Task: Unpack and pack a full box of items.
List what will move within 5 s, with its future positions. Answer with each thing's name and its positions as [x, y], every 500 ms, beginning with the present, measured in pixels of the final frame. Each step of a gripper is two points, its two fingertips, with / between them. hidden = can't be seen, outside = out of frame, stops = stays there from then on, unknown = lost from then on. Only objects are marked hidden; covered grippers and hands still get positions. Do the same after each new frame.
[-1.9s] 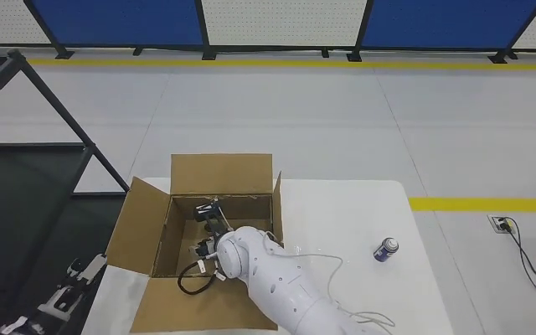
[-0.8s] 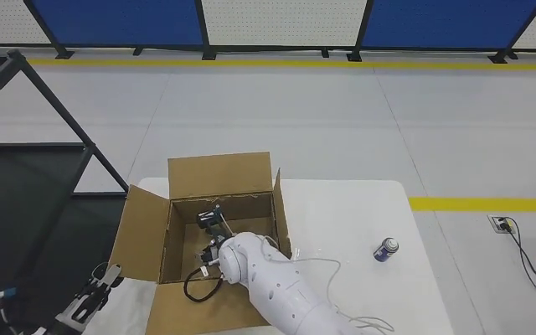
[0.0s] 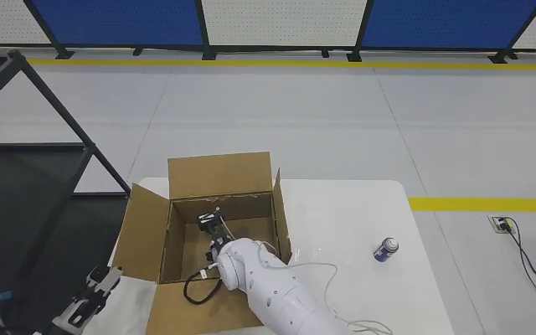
silver metal socket: [212, 255] [216, 245] [221, 234] [252, 240] [321, 271] [356, 282] [362, 280] hidden hidden [363, 280] [363, 280]
robot's left gripper: [110, 270]/[119, 270] [116, 268]/[119, 268] [130, 270]/[133, 270] [122, 268]/[125, 269] [109, 255]/[115, 254] [95, 253]/[100, 251] [92, 256]/[96, 254] [92, 255]/[95, 254] [77, 252]/[74, 250] [51, 263]/[37, 263] [43, 265]/[27, 267]
robot's right gripper: [209, 250]/[228, 242] [204, 232]/[212, 228] [195, 216]/[204, 212] [262, 196]/[273, 194] [346, 263]/[356, 267] [355, 280]/[363, 286] [358, 276]/[369, 284] [342, 259]/[384, 285] [260, 231]/[321, 211] [175, 219]/[224, 183] [196, 234]/[238, 207]

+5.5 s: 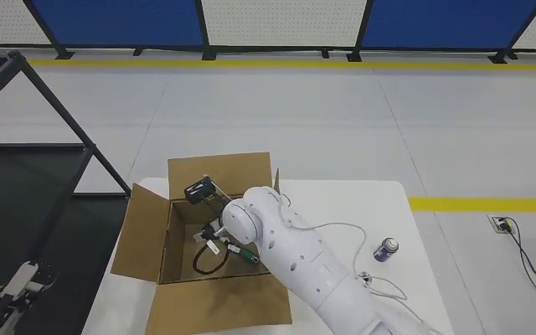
open cardboard box: [216, 240] [216, 240] [216, 240] [216, 240] [218, 242] [220, 245] [224, 249] [226, 251] stops
robot's left gripper: [45, 264]/[30, 266] [49, 266]/[36, 267] [64, 270]/[70, 275] [100, 254]/[130, 260] [130, 252]/[130, 253] [130, 260]/[130, 260] [132, 267]/[133, 267] stops
robot's right gripper: [195, 239]/[237, 211] [207, 259]/[241, 228] [213, 252]/[234, 234] [213, 246]/[234, 230] [214, 246]/[237, 230] [220, 254]/[239, 235] [226, 259]/[243, 242] [229, 260]/[246, 244] [233, 263]/[245, 251] [235, 257]/[238, 254] [225, 244]/[228, 242]

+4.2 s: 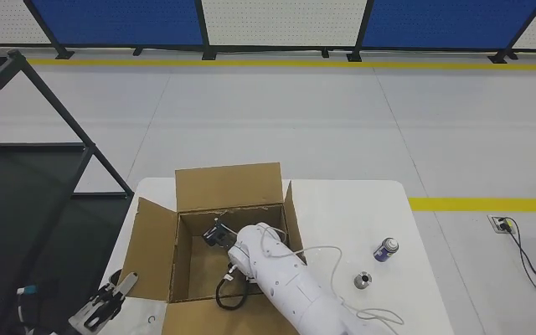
green-handled ratchet wrench: hidden hidden [250, 262] [251, 267] [252, 272] [250, 267] [244, 253] [243, 251] [246, 257] [250, 263] [251, 267]
robot's left gripper: [135, 272]/[136, 273] [135, 272]/[135, 272] [132, 269]/[132, 269] [129, 268]/[130, 268] [131, 269]/[131, 269] [130, 270]/[130, 270] [130, 267]/[130, 268] [125, 264]/[125, 264] [125, 263]/[126, 263] [125, 266]/[125, 266] [124, 269]/[124, 269]
robot's right gripper: [237, 260]/[242, 256] [231, 251]/[233, 249] [236, 248]/[239, 246] [245, 263]/[254, 254] [248, 266]/[256, 257] [247, 264]/[250, 261] [232, 251]/[234, 248] [245, 250]/[247, 247] [248, 271]/[261, 255] [245, 267]/[257, 254] [250, 269]/[258, 261]

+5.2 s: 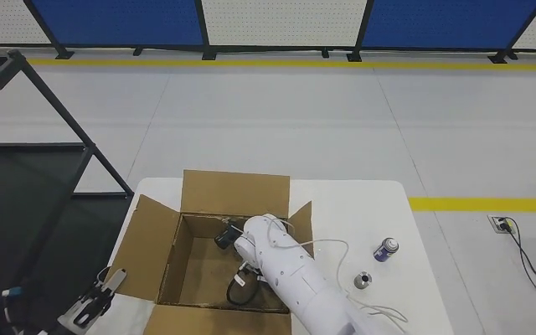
open cardboard box: [222, 261] [219, 257] [213, 254] [208, 252] [205, 252] [202, 252] stops
green-handled ratchet wrench: [252, 269] [246, 258] [220, 235] [213, 216] [216, 207] [225, 205] [272, 206] [318, 208] [345, 236] [366, 271] [386, 292]
robot's left gripper: [123, 269]/[123, 269] [120, 265]/[120, 265] [113, 257]/[114, 257] [105, 252]/[106, 252] [100, 254]/[101, 254] [100, 254]/[102, 254] [64, 255]/[71, 252] [42, 251]/[35, 249] [42, 249]/[35, 245] [52, 243]/[48, 239] [54, 242]/[51, 237]
robot's right gripper: [254, 266]/[255, 265] [237, 252]/[237, 251] [214, 237]/[215, 236] [194, 204]/[195, 203] [209, 205]/[210, 204] [216, 195]/[217, 195] [285, 197]/[286, 196] [324, 200]/[325, 199] [332, 241]/[333, 241] [352, 279]/[354, 279] [383, 291]/[384, 291]

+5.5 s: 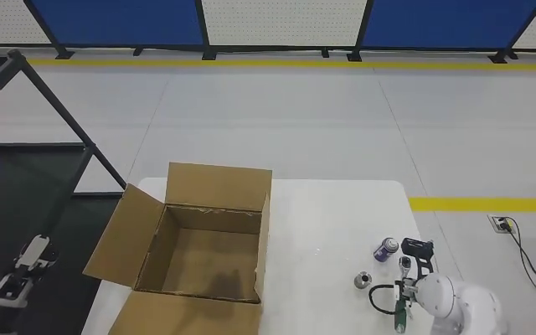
robot's left gripper: [47, 243]/[42, 239] [42, 247]/[38, 243] [41, 249]/[36, 246] [41, 247]/[35, 245] [24, 249]/[7, 246] [29, 256]/[23, 250] [35, 253]/[30, 248] [33, 255]/[28, 249] [44, 252]/[38, 247] [53, 248]/[50, 244] [49, 251]/[45, 247]
robot's right gripper: [403, 287]/[404, 287] [404, 282]/[406, 282] [394, 274]/[413, 283] [387, 238]/[427, 255] [308, 251]/[352, 233] [251, 307]/[291, 255] [247, 299]/[289, 254] [256, 279]/[300, 242] [338, 252]/[392, 244] [377, 280]/[433, 291] [370, 280]/[424, 288]

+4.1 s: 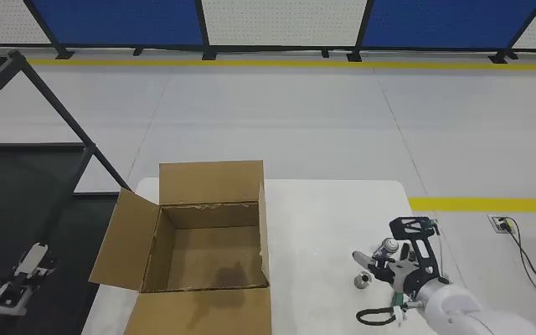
green-handled ratchet wrench: [401, 286] [401, 286] [401, 286] [401, 286] [401, 286] [401, 286] [404, 283] [405, 278] [396, 268] [387, 258] [287, 222]
robot's left gripper: [45, 251]/[41, 246] [54, 248]/[51, 244] [46, 253]/[43, 249] [44, 255]/[39, 252] [45, 254]/[41, 251] [41, 255]/[37, 252] [36, 256]/[32, 252] [37, 255]/[33, 252] [42, 255]/[36, 253] [40, 255]/[32, 253] [51, 262]/[49, 262]
robot's right gripper: [352, 254]/[407, 252] [376, 279]/[432, 290] [372, 275]/[426, 285] [393, 268]/[437, 283] [397, 275]/[421, 283] [394, 276]/[417, 284] [400, 278]/[406, 280] [409, 265]/[412, 266] [385, 243]/[388, 243] [381, 244]/[384, 244] [285, 212]/[288, 209]

